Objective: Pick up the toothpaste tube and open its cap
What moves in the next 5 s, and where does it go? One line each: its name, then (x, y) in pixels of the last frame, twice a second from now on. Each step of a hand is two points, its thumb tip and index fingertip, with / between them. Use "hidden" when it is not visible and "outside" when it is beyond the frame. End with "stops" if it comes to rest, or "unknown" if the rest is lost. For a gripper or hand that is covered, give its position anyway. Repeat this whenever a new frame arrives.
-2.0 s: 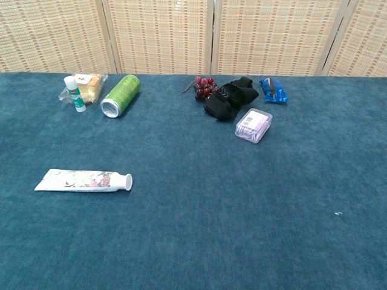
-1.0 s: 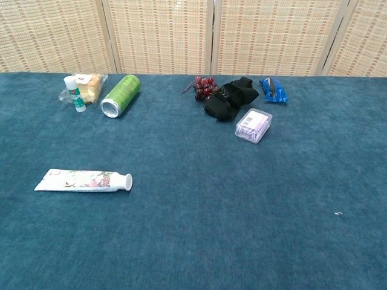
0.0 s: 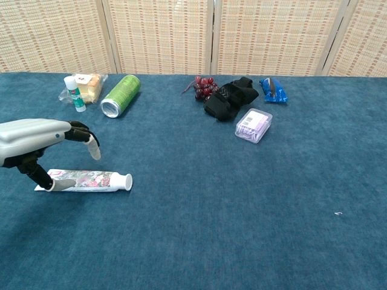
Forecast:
white floral toothpaste tube: (84, 181) (84, 181) (84, 181) (84, 181) (85, 181) (83, 181) (82, 161) (102, 122) (128, 96) (144, 91) (151, 95)
left robot hand: (74, 182)/(98, 158) (93, 191)/(112, 167) (93, 192)/(110, 170) (91, 192)/(105, 171) (91, 191)/(103, 171) (93, 187)/(100, 166) (90, 166)/(97, 145) (109, 128)/(119, 104) (134, 103)/(144, 76) (151, 98)/(161, 72) (161, 101)/(170, 76)
right robot hand: outside outside outside outside outside outside outside outside (344, 59)/(288, 11) (282, 80)/(232, 38) (246, 99)/(200, 61)

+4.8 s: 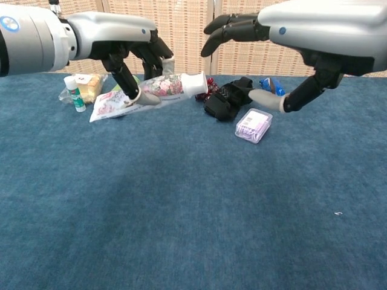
white floral toothpaste tube: (150, 95) (152, 96) (151, 95) (147, 93) (144, 89) (143, 85) (141, 81) (139, 80) (140, 83) (128, 98) (119, 124)
left robot hand: (160, 101)/(169, 76) (164, 102)/(172, 76) (166, 101)/(173, 77) (165, 99)/(171, 76) (164, 97)/(170, 75) (163, 94)/(168, 73) (162, 92)/(166, 71) (163, 91)/(168, 69) (167, 94)/(172, 72) (151, 107)/(157, 88) (138, 132)/(143, 116)
right robot hand: (250, 94)/(203, 55) (240, 107)/(196, 70) (236, 115)/(194, 80) (241, 115)/(201, 82) (246, 118)/(205, 85) (247, 122)/(207, 90) (249, 125)/(210, 93) (248, 125)/(212, 95) (246, 126)/(213, 97) (291, 93)/(253, 58) (374, 63)/(332, 23)

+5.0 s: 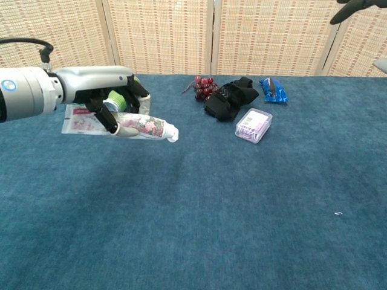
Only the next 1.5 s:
white floral toothpaste tube: (119, 124) (129, 161) (136, 181) (137, 179)
left robot hand: (138, 132)/(143, 116) (123, 141)/(143, 124) (64, 114)/(83, 92) outside
right robot hand: (374, 63)/(332, 23) (386, 63)/(370, 19) outside outside

